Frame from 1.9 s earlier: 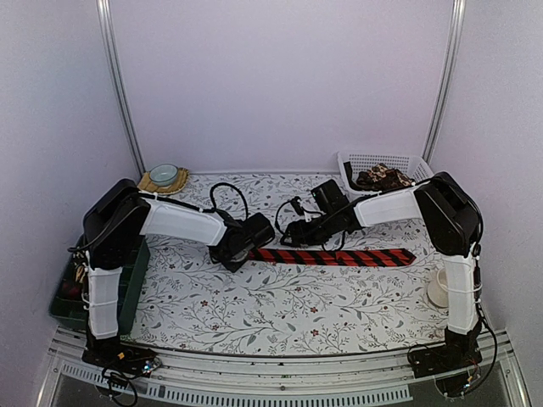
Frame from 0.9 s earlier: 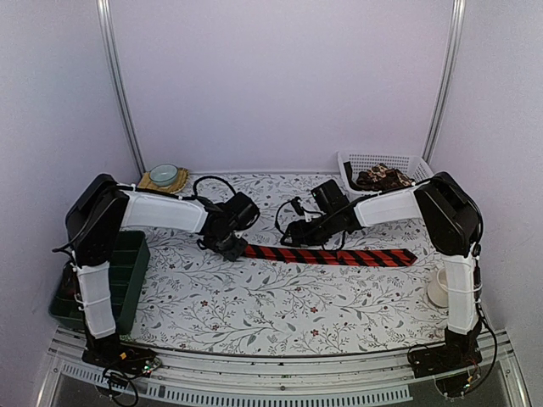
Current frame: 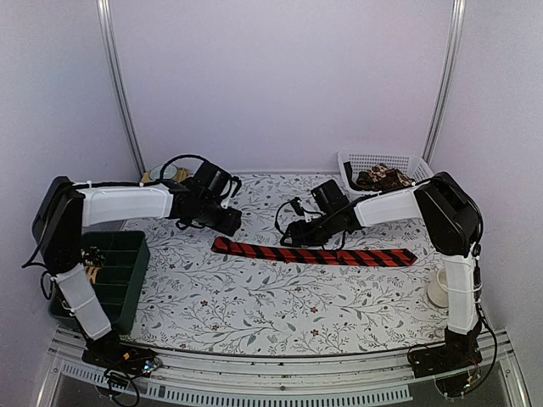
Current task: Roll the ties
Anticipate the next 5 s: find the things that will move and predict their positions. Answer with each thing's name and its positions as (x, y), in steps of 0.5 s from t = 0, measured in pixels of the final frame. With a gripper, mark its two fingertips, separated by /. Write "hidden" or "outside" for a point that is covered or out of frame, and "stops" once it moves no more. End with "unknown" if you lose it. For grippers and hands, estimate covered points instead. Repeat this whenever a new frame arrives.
red and black striped tie: (321, 257) (321, 257) (321, 257) (324, 256) (333, 255) stops
robot's left gripper: (220, 218)/(238, 225) (190, 234)/(206, 231) (200, 236)/(213, 231) (206, 242)/(217, 237) (211, 243)/(222, 238) (226, 245)/(237, 240) (229, 240)/(240, 235) (232, 238)/(242, 235) (233, 238)/(243, 236) (233, 238)/(243, 237) (220, 231)/(242, 232)
robot's right gripper: (282, 243)/(298, 242) (262, 220)/(274, 221) (224, 219)/(232, 223) (233, 237)/(240, 242) (260, 243)/(267, 248) (269, 248)/(276, 254) (265, 233)/(272, 239) (246, 199)/(252, 205) (244, 217)/(249, 223) (244, 225)/(250, 231) (244, 229)/(249, 234)

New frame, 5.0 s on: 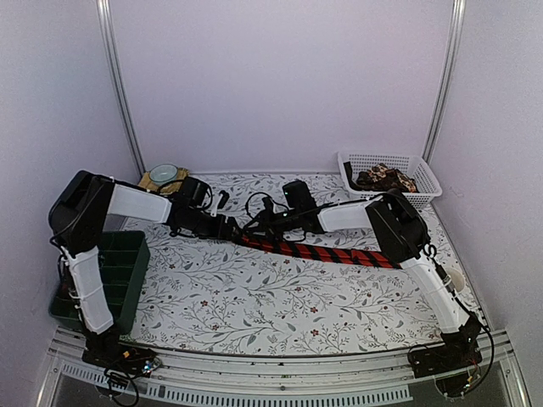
robot's left gripper: (222, 233)/(241, 234) (222, 201)/(235, 222) (228, 223)/(229, 248) (236, 219)/(231, 241) (237, 229)/(232, 244) (240, 235)/(236, 246) (242, 244)/(241, 254) (242, 250)/(247, 271) (241, 247)/(247, 271) (249, 242)/(254, 262) (249, 251)/(251, 262)
robot's right gripper: (245, 229)/(249, 234) (244, 230)/(248, 235) (244, 230)/(248, 235) (244, 230)/(248, 235) (244, 231)/(248, 235) (244, 232)/(249, 237) (247, 237)/(252, 242) (255, 246)/(261, 251) stops

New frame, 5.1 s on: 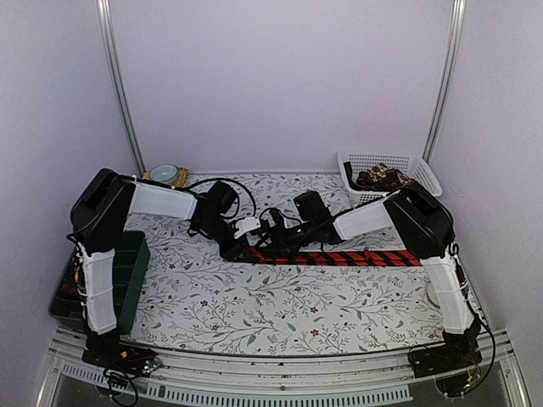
robot's left gripper: (249, 251)/(251, 262) (248, 252)/(250, 262) (247, 252)/(250, 263) (247, 252)/(250, 262) (246, 249)/(248, 260) (245, 250)/(248, 260) (246, 252)/(248, 263) (241, 242)/(249, 263) (227, 250)/(242, 253) (235, 248)/(248, 241) (244, 254)/(256, 245)
robot's right gripper: (256, 249)/(263, 253) (255, 248)/(263, 253) (257, 247)/(261, 249) (256, 244)/(259, 246) (252, 241)/(254, 244) (252, 241)/(255, 245) (253, 250)/(256, 253) stops

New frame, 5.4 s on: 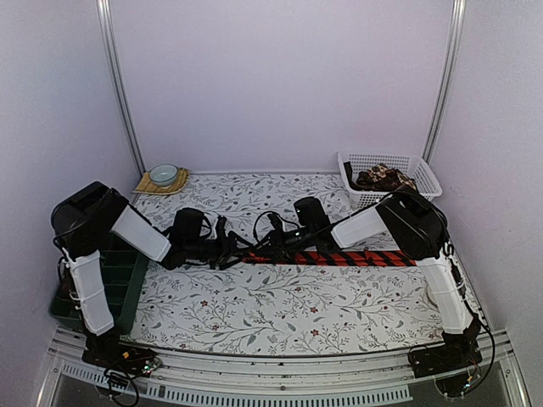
red and black striped tie: (343, 259) (343, 259) (343, 259) (337, 258) (322, 256) (312, 254) stops
robot's left gripper: (244, 259)/(253, 249) (247, 260)/(253, 251) (249, 257)/(249, 256) (237, 253)/(239, 253) (217, 244)/(219, 244) (212, 239)/(214, 239) (215, 240)/(216, 241) (213, 237)/(214, 238) (217, 234)/(218, 235) (217, 233)/(219, 234) (223, 235)/(224, 235)
robot's right gripper: (253, 251)/(256, 254) (254, 251)/(256, 254) (254, 251)/(257, 254) (261, 241)/(269, 249) (280, 223)/(290, 228) (291, 240)/(304, 245) (293, 242)/(305, 246) (293, 241)/(305, 245) (292, 239)/(305, 244) (292, 246)/(304, 249) (293, 246)/(304, 250)

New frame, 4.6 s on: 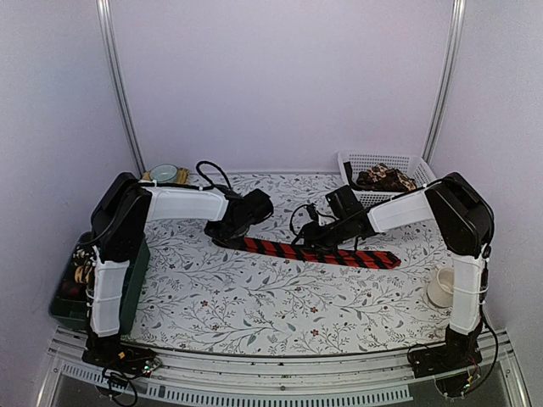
red and black striped tie: (311, 254) (311, 254) (311, 254) (311, 254) (311, 254) (311, 254) (313, 255) (322, 257) (331, 259) (335, 260) (335, 260)
robot's left gripper: (217, 233)/(219, 233) (225, 236)/(226, 237) (229, 238)/(230, 239) (230, 239)/(238, 247) (231, 235)/(242, 245) (232, 215)/(254, 229) (210, 213)/(237, 219) (212, 221)/(238, 225) (219, 222)/(243, 223) (223, 212)/(245, 222) (240, 197)/(242, 223)
robot's right gripper: (292, 246)/(304, 249) (292, 246)/(304, 250) (292, 246)/(304, 250) (292, 246)/(304, 250) (292, 246)/(304, 250) (292, 246)/(304, 250) (298, 249)/(310, 253) (319, 255)/(332, 258) (307, 230)/(320, 234) (258, 228)/(270, 234) (255, 235)/(267, 241)

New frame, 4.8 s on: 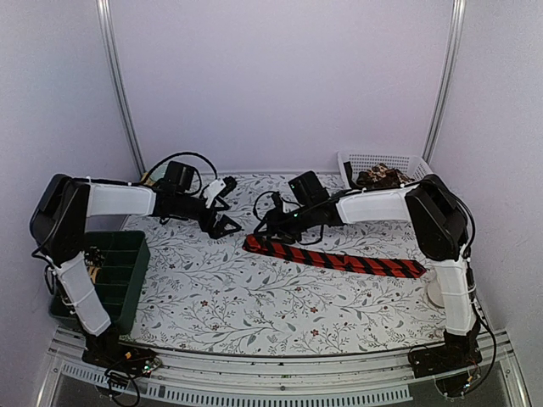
robot's left gripper: (228, 208)/(240, 228) (246, 215)/(241, 240) (252, 224)/(245, 249) (256, 237)/(249, 257) (255, 242)/(252, 254) (251, 241)/(249, 264) (235, 233)/(243, 241) (237, 252)/(247, 249) (240, 248)/(252, 242) (245, 253)/(253, 246) (248, 254)/(253, 249)
robot's right gripper: (255, 233)/(268, 239) (255, 237)/(266, 243) (253, 243)/(265, 249) (253, 243)/(262, 249) (255, 247)/(260, 250) stops

